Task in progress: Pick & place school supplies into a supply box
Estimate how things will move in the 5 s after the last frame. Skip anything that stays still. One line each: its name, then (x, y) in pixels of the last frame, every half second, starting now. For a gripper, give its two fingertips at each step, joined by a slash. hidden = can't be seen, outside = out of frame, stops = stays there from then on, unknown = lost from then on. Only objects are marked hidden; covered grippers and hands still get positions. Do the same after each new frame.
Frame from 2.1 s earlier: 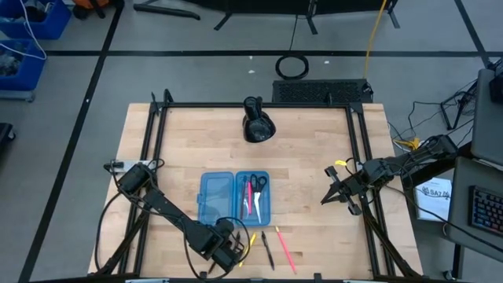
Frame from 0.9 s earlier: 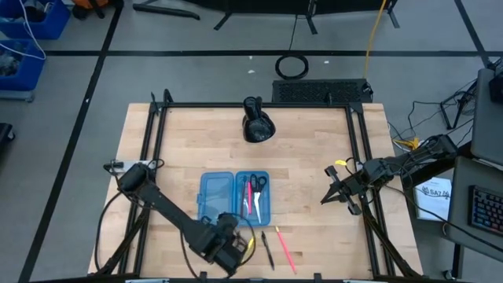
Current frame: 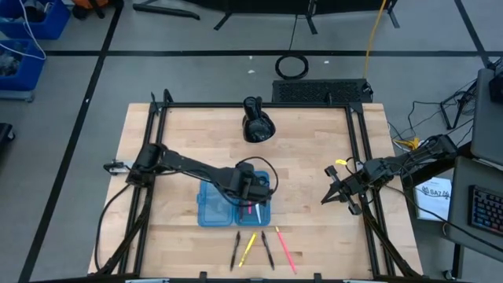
robot's left gripper: (245, 183)/(247, 184) (243, 185)/(245, 186) (242, 186)/(247, 188) (248, 189)/(253, 195) (237, 221)/(239, 226) (231, 229)/(231, 230) (224, 189)/(224, 189) (209, 184)/(209, 184) (209, 173)/(209, 173) (208, 158)/(208, 158) (207, 150)/(208, 151)
robot's right gripper: (323, 202)/(323, 202) (322, 202)/(322, 202) (322, 202)/(322, 202) (322, 202)/(322, 202) (322, 202)/(322, 202) (323, 201)/(323, 201) (318, 200)/(318, 200) (312, 195)/(312, 195) (291, 203)/(291, 203) (280, 210)/(280, 210) (277, 219)/(279, 218)

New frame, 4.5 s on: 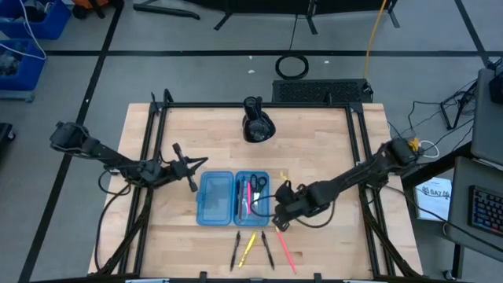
pink pencil: (286, 250) (286, 250) (286, 250) (286, 250) (286, 250) (286, 250) (286, 248) (289, 245) (291, 239) (274, 220) (249, 195)
robot's left gripper: (208, 158)/(208, 158) (207, 150)/(208, 151) stops
robot's right gripper: (280, 210)/(280, 210) (277, 219)/(279, 218) (271, 226)/(277, 222) (260, 240)/(264, 236) (277, 234)/(280, 231) (275, 230)/(281, 225) (276, 233)/(282, 228) (278, 228)/(280, 226) (276, 226)/(277, 226) (262, 206)/(263, 206) (242, 166)/(243, 166)

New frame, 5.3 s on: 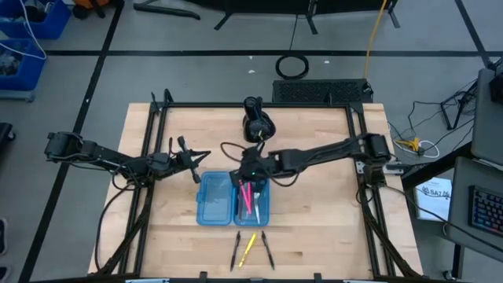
pink pencil: (243, 189) (246, 194) (250, 199) (252, 200) (249, 199) (247, 204) stops
robot's left gripper: (211, 152)/(211, 152) (208, 148)/(208, 148) (209, 150)/(209, 150) (209, 150)/(209, 151) (209, 151)/(210, 152) (210, 152)/(210, 152) (210, 152)/(210, 152) (215, 183)/(215, 183) (214, 197)/(214, 198) (239, 231)/(239, 231) (238, 238)/(238, 238)
robot's right gripper: (236, 173)/(236, 172) (239, 179)/(240, 179) (245, 185)/(245, 185) (240, 185)/(244, 184) (245, 180)/(250, 178) (259, 179)/(259, 179) (279, 193)/(279, 193) (283, 189)/(283, 189) (298, 180)/(298, 180) (301, 179)/(301, 179) (302, 192)/(302, 192)

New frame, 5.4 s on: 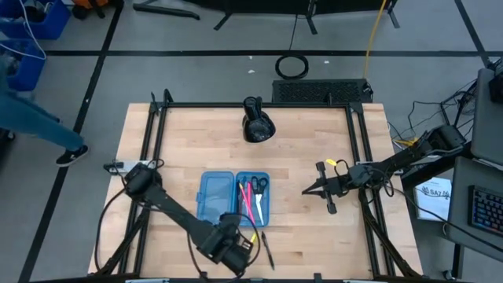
robot's left gripper: (232, 236)/(232, 236) (240, 234)/(245, 238) (232, 239)/(243, 245) (234, 235)/(245, 240) (233, 235)/(244, 241) (233, 238)/(241, 243) (237, 243)/(238, 244) (229, 241)/(231, 242) (237, 234)/(237, 234) (222, 250)/(227, 252) (219, 256)/(229, 257)

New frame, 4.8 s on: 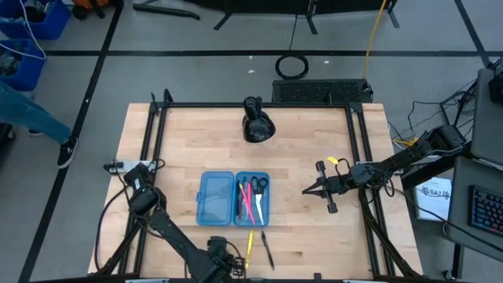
robot's left gripper: (219, 257)/(227, 258) (222, 248)/(233, 248) (221, 247)/(232, 248) (224, 238)/(233, 241) (230, 241)/(232, 243) (234, 237)/(236, 238) (234, 236)/(235, 236) (234, 234)/(236, 235) (237, 228)/(242, 233) (233, 232)/(237, 236) (241, 237)/(242, 238)

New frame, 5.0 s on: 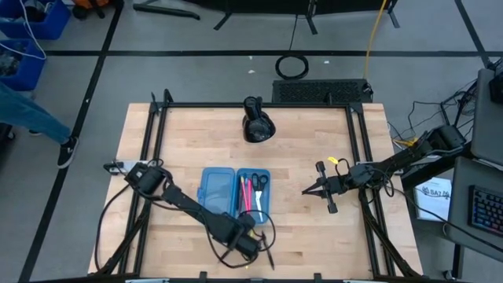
robot's left gripper: (241, 236)/(242, 238) (239, 235)/(239, 236) (230, 235)/(233, 239) (230, 236)/(234, 241) (231, 239)/(232, 240) (241, 236)/(241, 236) (239, 236)/(239, 236) (238, 233)/(238, 234) (241, 215)/(241, 215) (222, 216)/(222, 216) (215, 220)/(215, 221)
robot's right gripper: (302, 192)/(302, 192) (302, 192)/(302, 192) (302, 192)/(302, 192) (302, 192)/(302, 192) (302, 192)/(302, 192) (302, 192)/(302, 192) (302, 192)/(302, 192) (302, 192)/(302, 192) (303, 196)/(303, 196) (301, 216)/(301, 216) (279, 252)/(279, 252)

